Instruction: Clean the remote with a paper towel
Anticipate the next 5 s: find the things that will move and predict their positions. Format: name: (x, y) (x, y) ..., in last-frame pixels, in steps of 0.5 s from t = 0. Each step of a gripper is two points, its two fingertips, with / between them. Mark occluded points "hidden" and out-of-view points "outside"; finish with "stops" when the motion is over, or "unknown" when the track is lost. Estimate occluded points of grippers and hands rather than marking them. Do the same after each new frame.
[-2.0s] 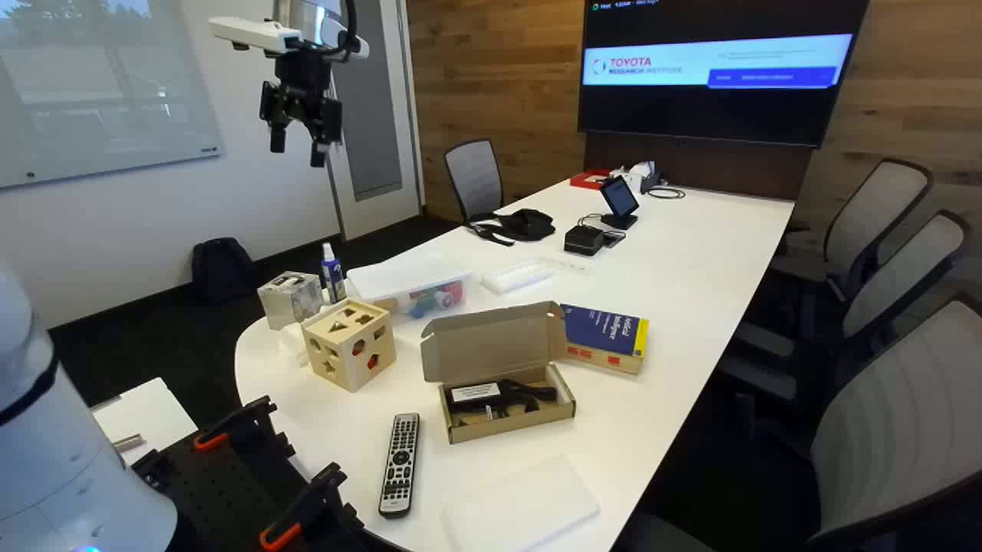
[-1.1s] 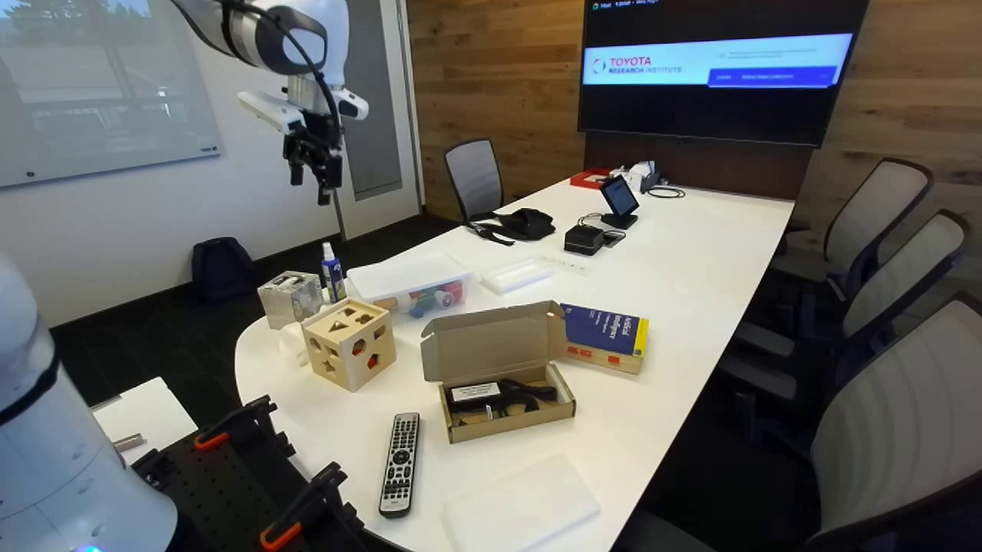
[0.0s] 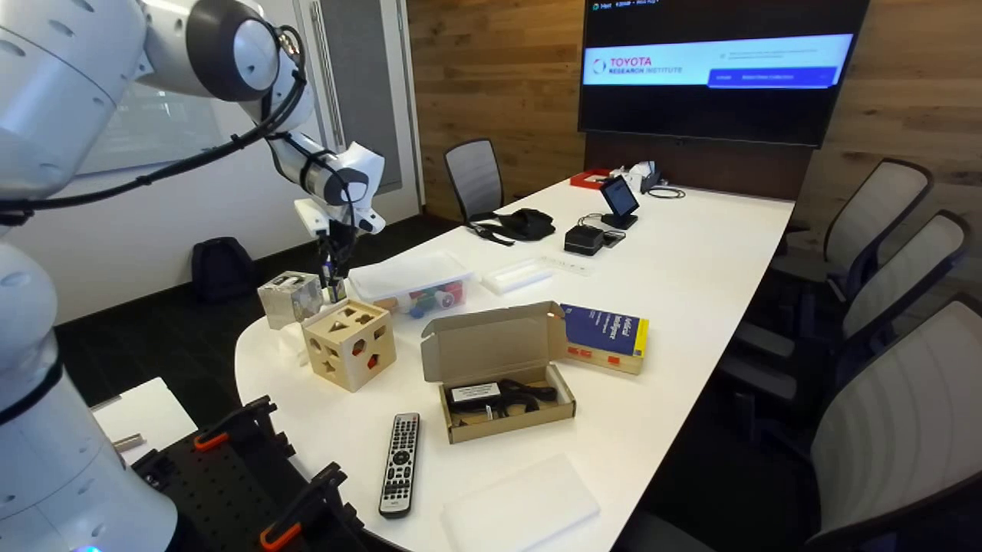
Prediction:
white paper towel: (308, 331) (308, 331) (308, 331) (308, 331) (308, 331) (309, 332) (312, 333) (314, 328) (324, 292) (348, 267) (372, 287)
gripper: (333, 285)/(322, 266) (324, 287)/(318, 268) (302, 294)/(309, 278) (298, 300)/(315, 290) (299, 314)/(321, 307) (314, 334)/(334, 326) (323, 341)/(332, 336) (333, 329)/(333, 329) (340, 281)/(341, 281) (354, 248)/(354, 248) (374, 270)/(375, 270)

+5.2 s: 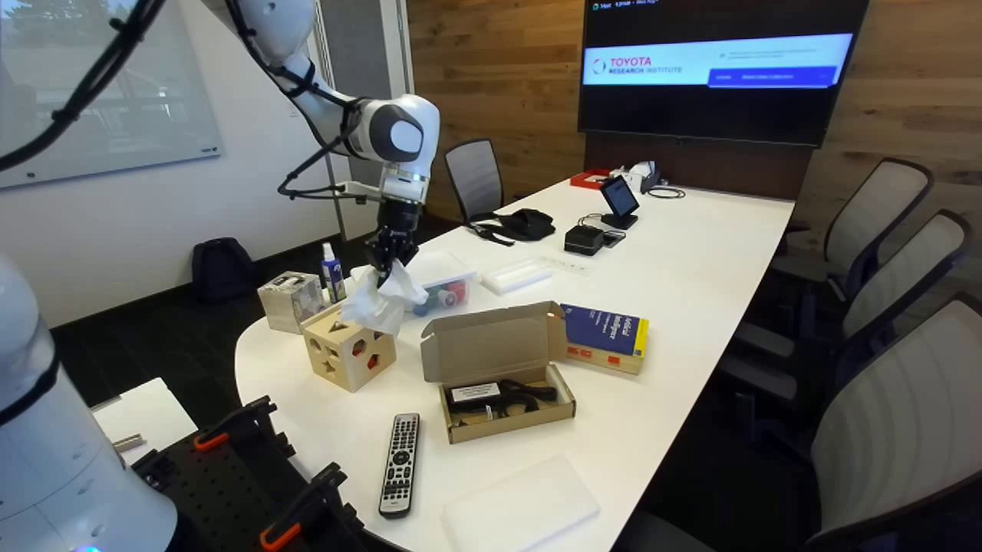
white paper towel: (382, 299) (410, 339) (409, 354) (401, 383) (394, 416) (383, 451) (388, 467) (394, 478) (390, 448) (390, 434) (393, 443)
gripper: (384, 290)/(385, 290) (414, 334)/(415, 334) (411, 340)/(411, 340) (402, 374)/(402, 374) (397, 408)/(398, 408) (382, 447)/(383, 447) (385, 482)/(386, 481) (405, 469)/(406, 469) (399, 443)/(400, 443) (400, 429)/(401, 429) (404, 439)/(405, 439)

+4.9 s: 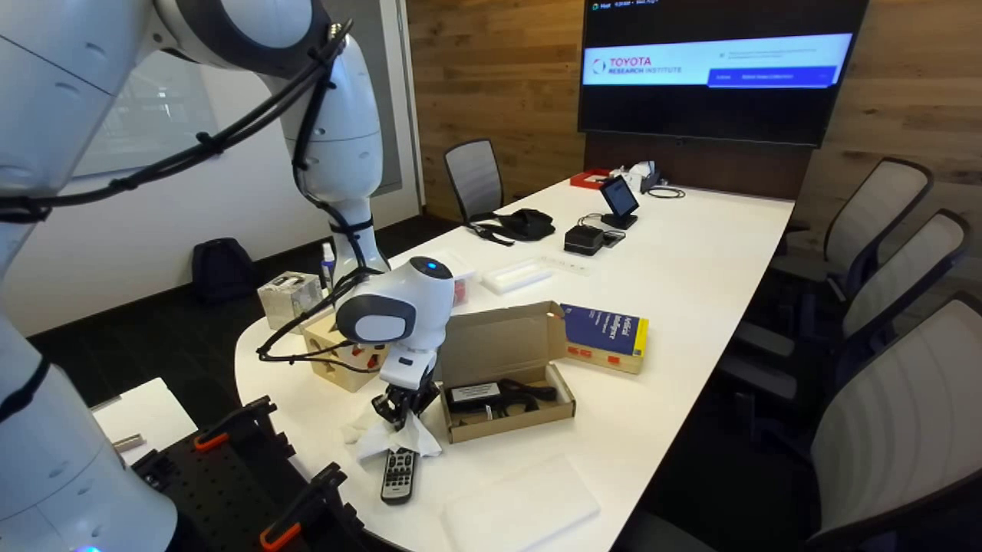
white paper towel: (391, 434) (396, 466) (396, 460) (397, 425) (397, 427) (398, 448) (401, 443) (404, 436) (408, 407) (413, 419) (424, 465)
black and silver remote control: (402, 452) (402, 491) (403, 484) (407, 442) stops
gripper: (401, 430)/(402, 430) (406, 463)/(407, 463) (407, 456)/(408, 456) (408, 414)/(409, 414) (402, 412)/(403, 411) (400, 452)/(401, 452) (409, 475)/(410, 474) (410, 426)/(411, 426) (413, 397)/(414, 397) (419, 416)/(419, 415) (421, 472)/(422, 471)

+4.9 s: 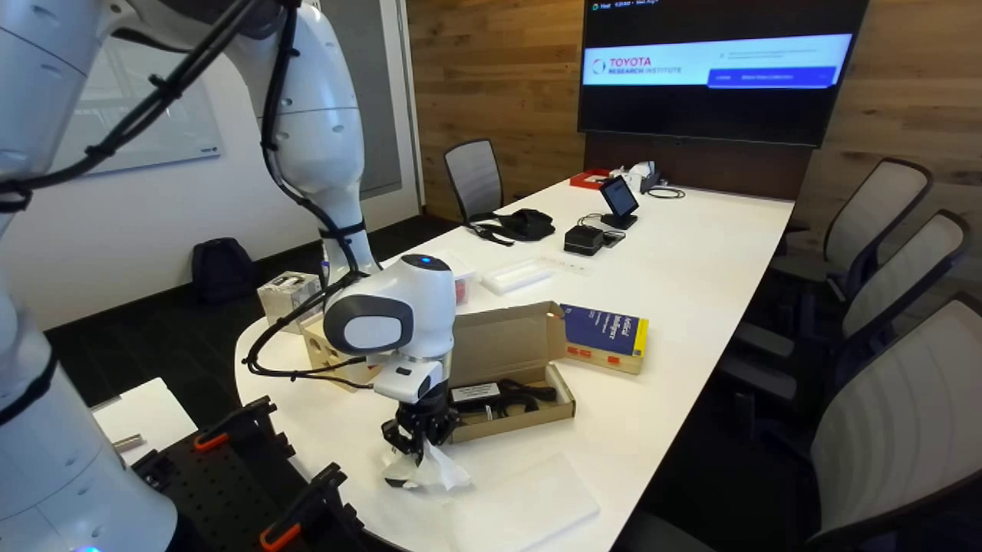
white paper towel: (425, 466) (416, 459) (411, 441) (411, 419) (408, 406) (393, 378) (368, 341) (343, 304) (327, 291) (318, 298) (320, 306)
gripper: (423, 466)/(424, 465) (409, 483)/(410, 483) (415, 430)/(416, 430) (414, 409)/(415, 409) (413, 409)/(414, 408) (390, 368)/(391, 367) (353, 320)/(353, 319) (337, 276)/(337, 276) (338, 279)/(338, 278) (327, 283)/(327, 283) (330, 293)/(330, 293)

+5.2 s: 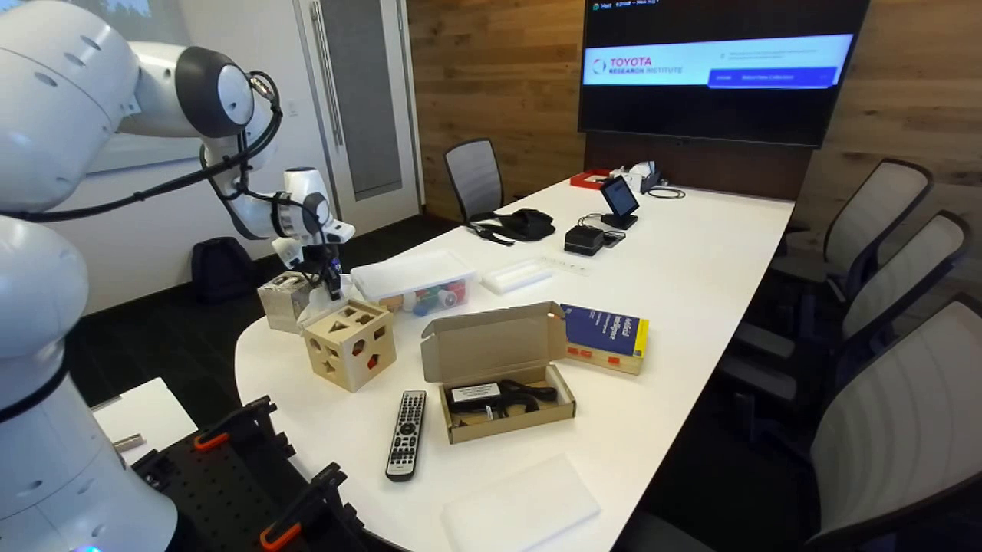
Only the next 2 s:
gripper: (336, 298)/(334, 294) (345, 300)/(336, 290) (361, 298)/(352, 287) (389, 294)/(382, 283) (395, 298)/(393, 285)

